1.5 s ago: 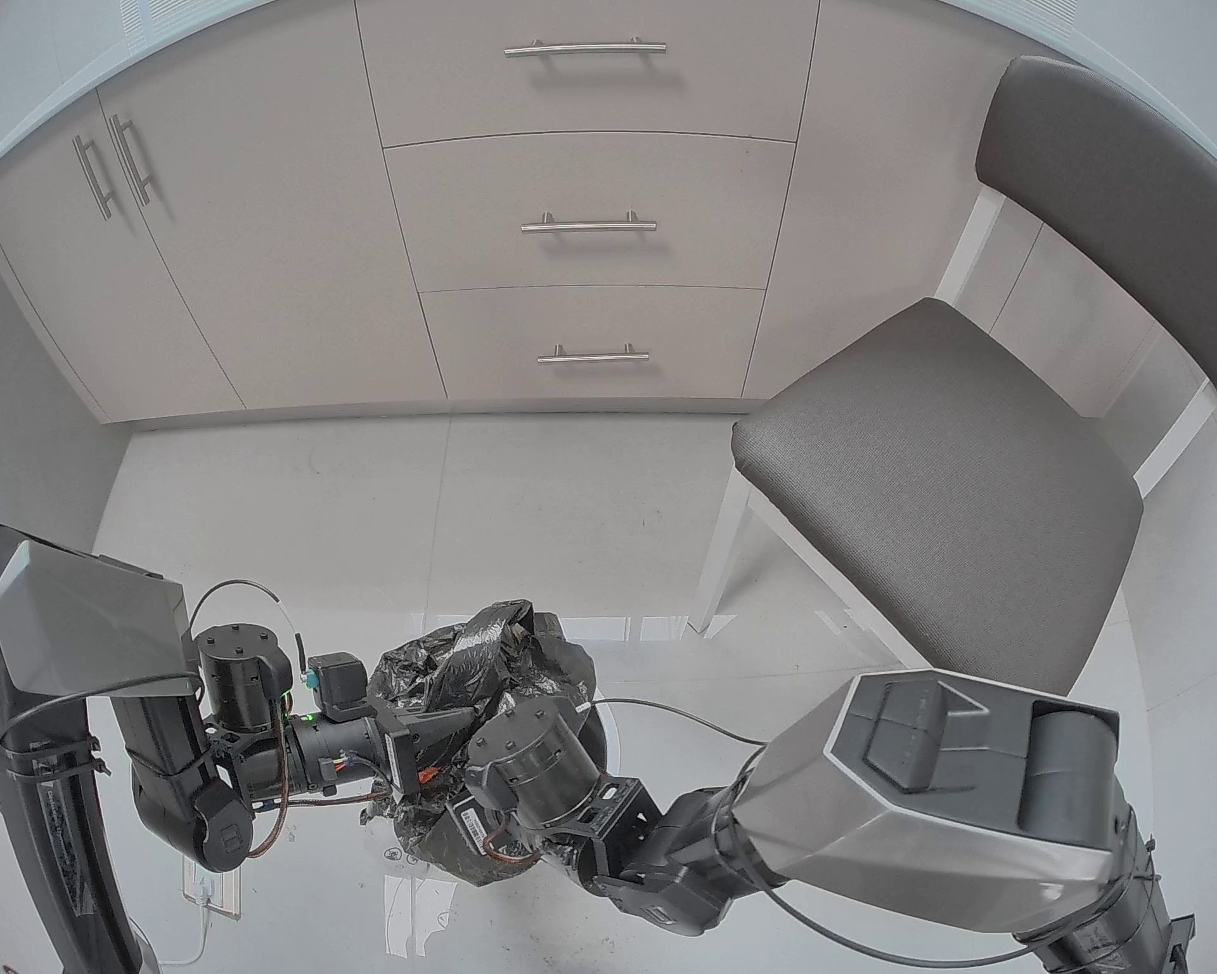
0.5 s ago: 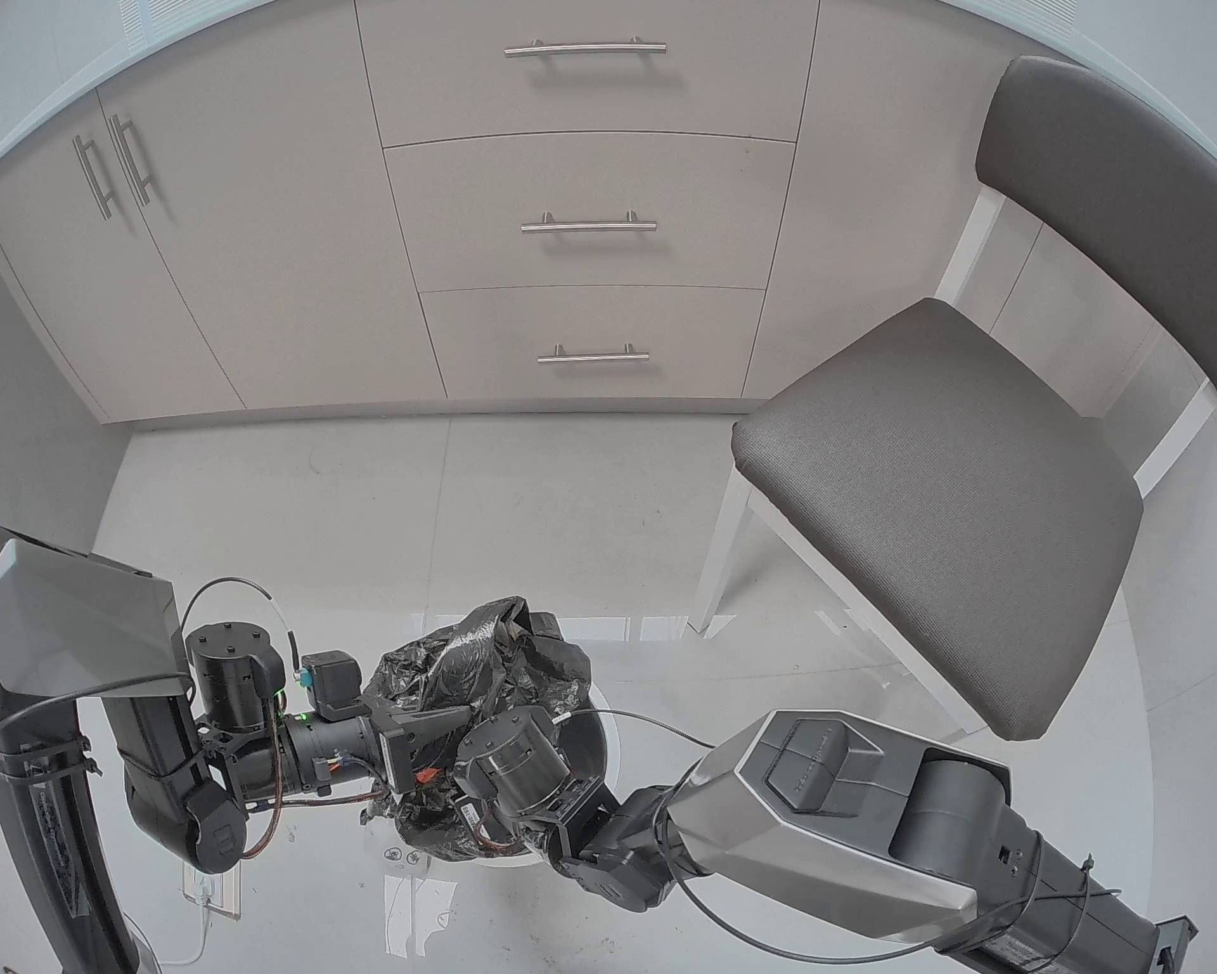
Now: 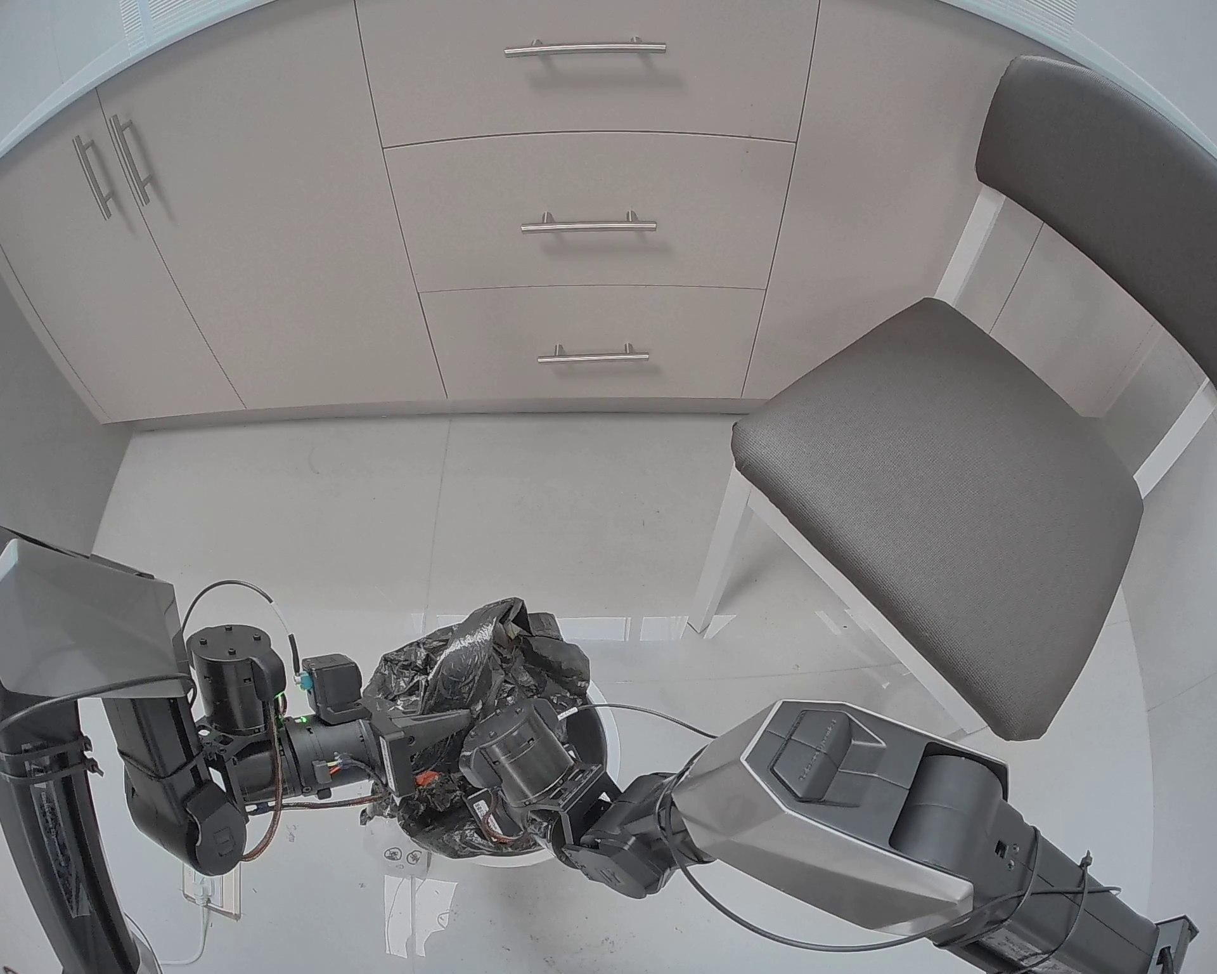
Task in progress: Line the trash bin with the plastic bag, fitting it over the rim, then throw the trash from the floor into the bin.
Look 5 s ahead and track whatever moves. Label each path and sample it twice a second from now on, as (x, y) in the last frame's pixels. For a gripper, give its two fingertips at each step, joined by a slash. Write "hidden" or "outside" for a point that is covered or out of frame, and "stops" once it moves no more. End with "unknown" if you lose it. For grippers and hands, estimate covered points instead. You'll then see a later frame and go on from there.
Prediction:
robot's right gripper: (501, 776)/(508, 772) (461, 778)/(546, 734) (477, 787)/(569, 736) (453, 880)/(540, 815) (441, 899)/(521, 836) (466, 844)/(547, 790) (486, 806)/(552, 765) (521, 779)/(525, 777) (525, 793)/(538, 785) (483, 834)/(563, 784) (478, 789)/(573, 736)

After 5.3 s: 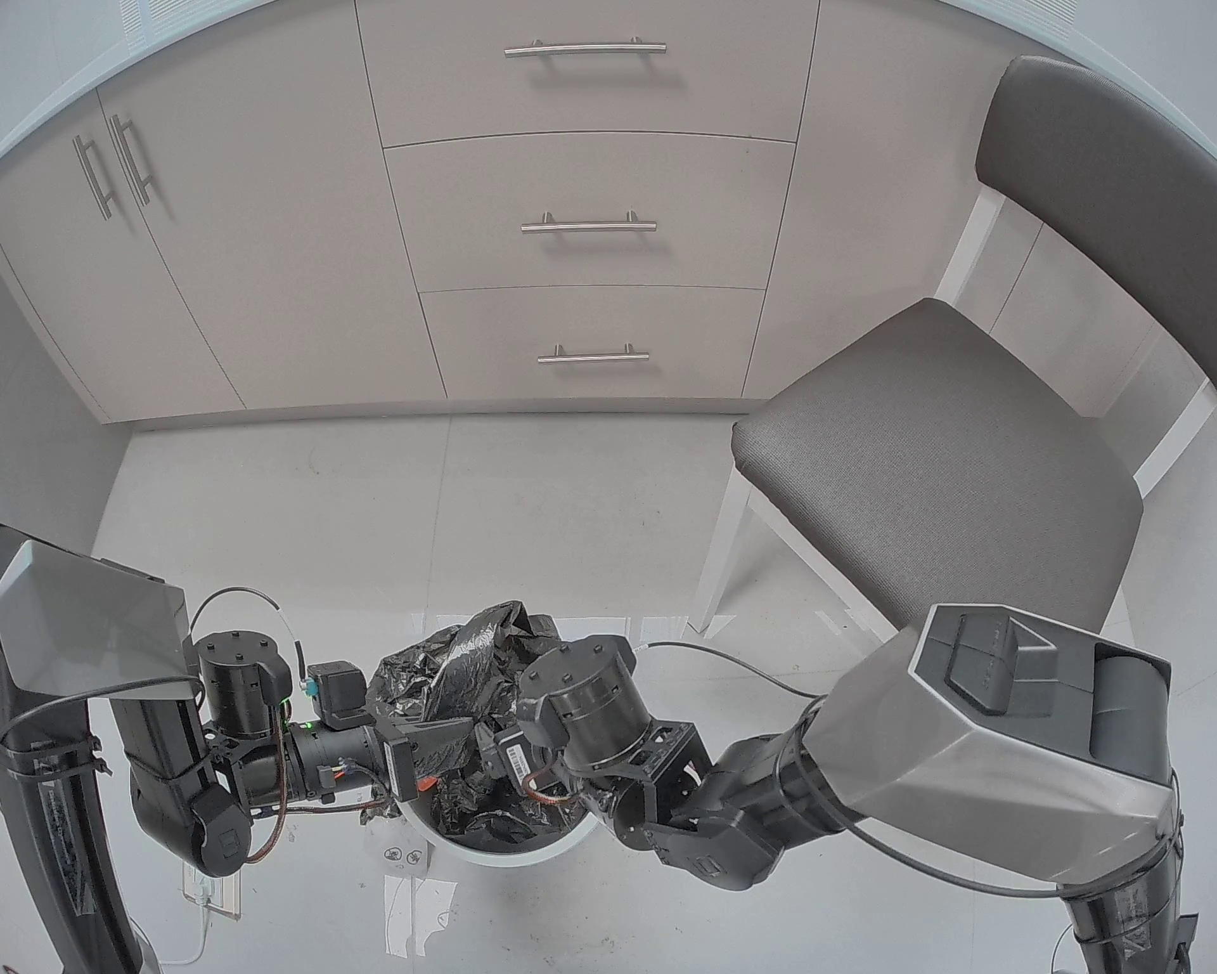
black plastic bag: (485, 725) (485, 725) (485, 725) (485, 725) (485, 726) (485, 727) (484, 728) (483, 728) (483, 732) (472, 744) (472, 751)
robot's left gripper: (466, 724)/(469, 726) (466, 724)/(469, 725) (466, 724)/(469, 725) (467, 726)/(469, 728) (468, 730)/(471, 731) (469, 731)/(471, 732) (475, 739)/(478, 741) (494, 776)/(497, 778) (517, 840)/(520, 842) (520, 877)/(522, 880) (525, 888)/(528, 891)
robot's right gripper: (487, 728)/(585, 684) (511, 703)/(606, 665) (536, 732)/(624, 696) (555, 749)/(640, 713) (579, 776)/(668, 733) (586, 770)/(672, 728) (591, 774)/(675, 734) (581, 714)/(676, 676) (579, 662)/(682, 630) (552, 717)/(652, 677) (519, 768)/(612, 716)

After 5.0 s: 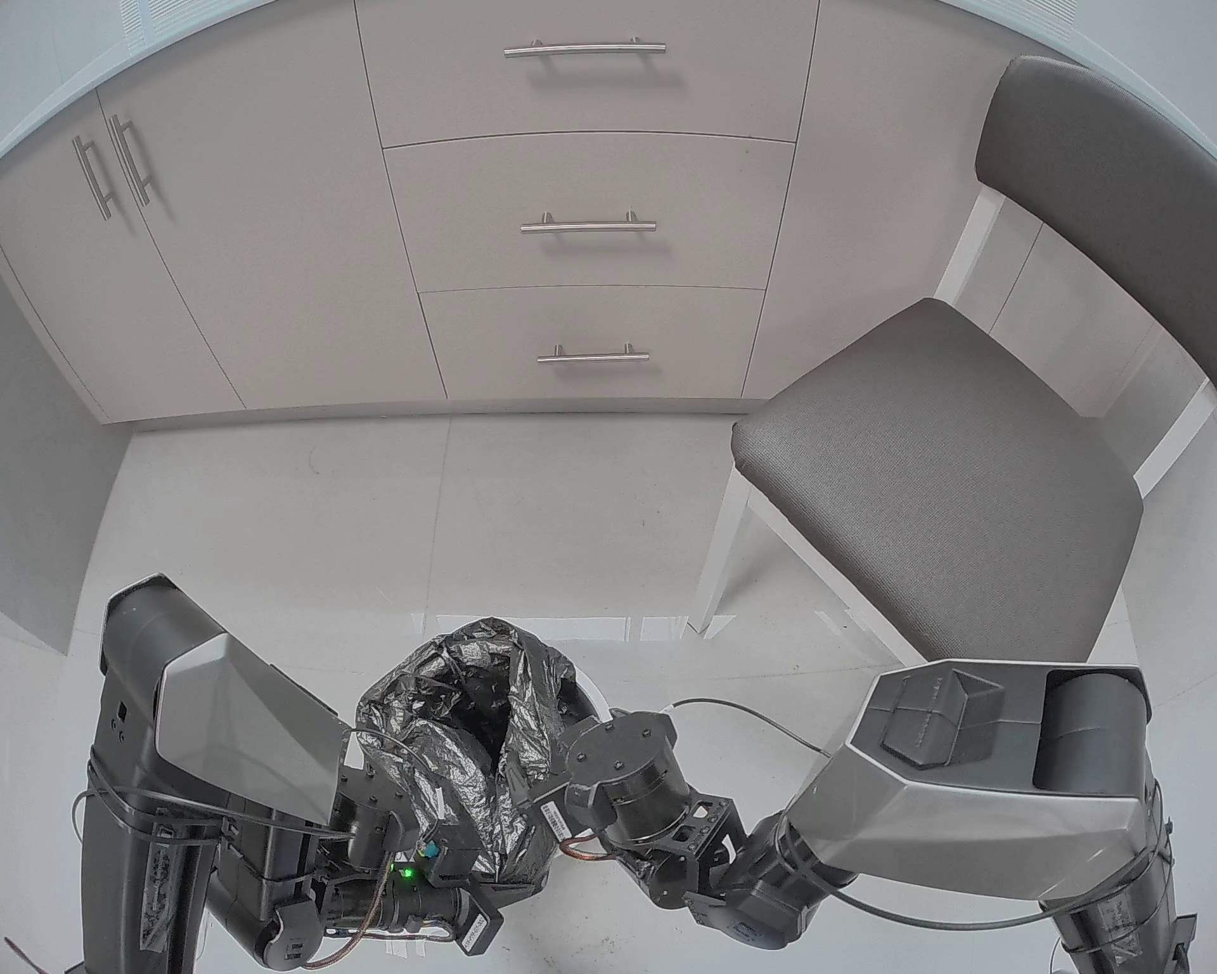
black plastic bag: (472, 751) (472, 754) (473, 756) (475, 752) (479, 746) (486, 748) (483, 748) (485, 748) (491, 748) (495, 747) (500, 753)
robot's left gripper: (525, 888)/(528, 891) (525, 883)/(528, 886) (527, 879)/(530, 882) (535, 858)/(538, 861) (550, 852)/(553, 855) (568, 853)/(571, 856) stops
robot's right gripper: (519, 768)/(612, 716) (526, 786)/(613, 735) (573, 761)/(582, 755) (581, 746)/(585, 744) (610, 702)/(614, 700) (616, 691)/(621, 689) (590, 707)/(610, 694) (558, 729)/(644, 676) (591, 706)/(673, 657) (607, 690)/(690, 642) (623, 682)/(708, 636)

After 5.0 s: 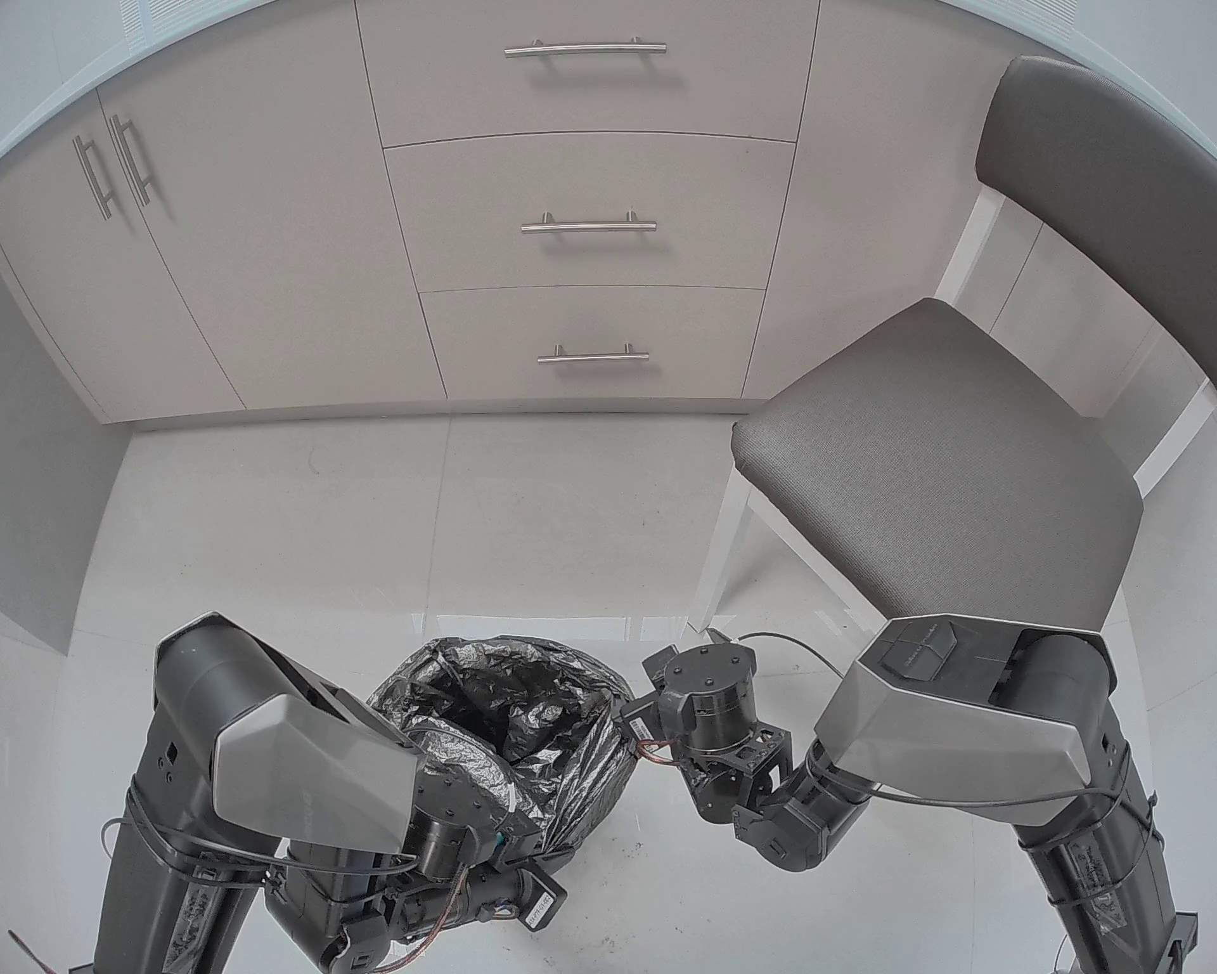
robot's left gripper: (565, 852)/(568, 854) (559, 841)/(563, 844) (524, 819)/(598, 874) (532, 834)/(611, 894) (544, 861)/(618, 923) (547, 873)/(619, 935) (546, 875)/(618, 935) (539, 878)/(612, 939) (537, 875)/(613, 938) (503, 801)/(587, 856) (422, 701)/(513, 731)
robot's right gripper: (624, 682)/(709, 636) (633, 687)/(717, 641) (638, 694)/(722, 648) (642, 696)/(725, 651) (647, 693)/(730, 649) (655, 693)/(737, 651) (662, 707)/(741, 665) (656, 732)/(734, 685) (615, 712)/(703, 657) (608, 699)/(699, 644) (610, 700)/(701, 647)

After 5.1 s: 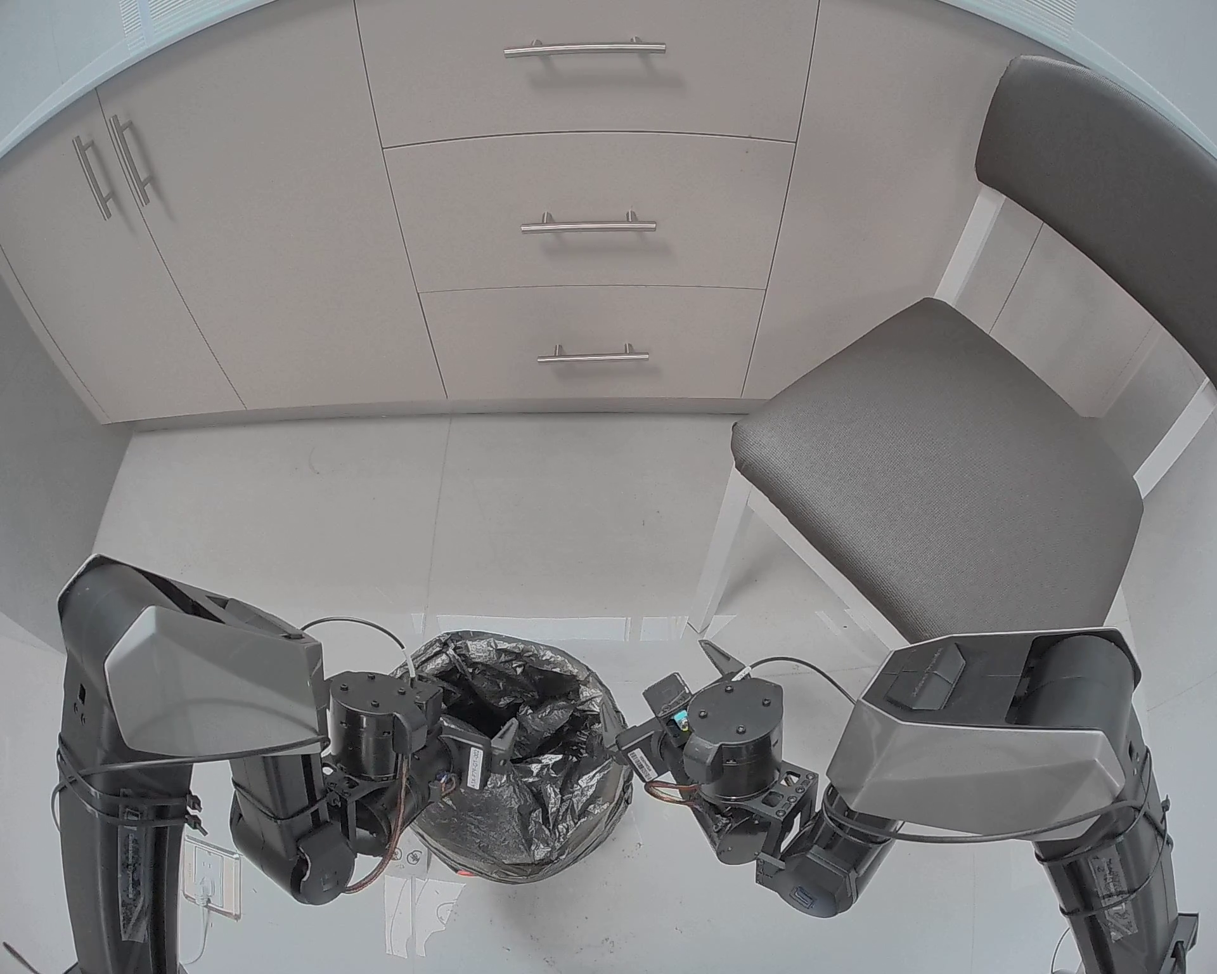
robot's left gripper: (419, 697)/(510, 725) (387, 686)/(473, 716) (374, 717)/(456, 755) (381, 739)/(458, 786) (377, 746)/(453, 796) (355, 701)/(440, 743) (321, 674)/(405, 690) (312, 558)/(388, 544) (326, 697)/(395, 680) (354, 763)/(416, 742) (383, 789)/(448, 779)

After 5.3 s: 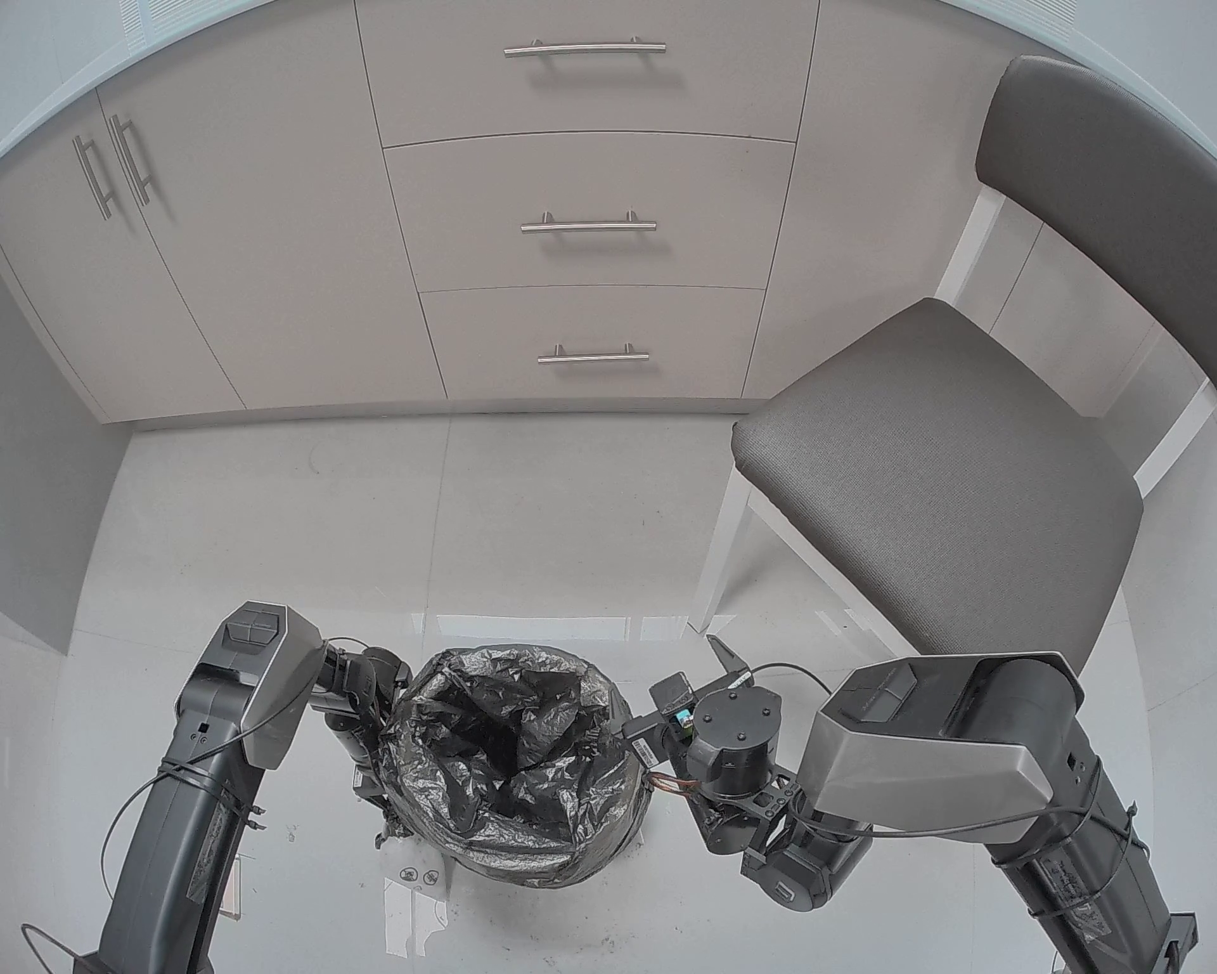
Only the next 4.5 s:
crumpled black and white plastic trash: (418, 848) (421, 858) (427, 862) (414, 853) (365, 817) (313, 716) (343, 649) (441, 697) (501, 739) (506, 759)
robot's left gripper: (391, 810)/(456, 804) (387, 827)/(453, 826) (398, 829)/(463, 831) (419, 828)/(424, 828) (358, 818)/(363, 818) (281, 697)/(286, 696) (341, 580)/(348, 580) (436, 660)/(445, 664) (514, 685)/(521, 688) (521, 710)/(528, 713)
robot's right gripper: (619, 688)/(708, 642) (618, 685)/(707, 640) (620, 685)/(708, 641) (617, 683)/(706, 640) (617, 682)/(705, 639) (611, 660)/(704, 616) (645, 562)/(760, 519) (773, 502)/(896, 465) (805, 457)/(929, 429) (813, 438)/(938, 413)

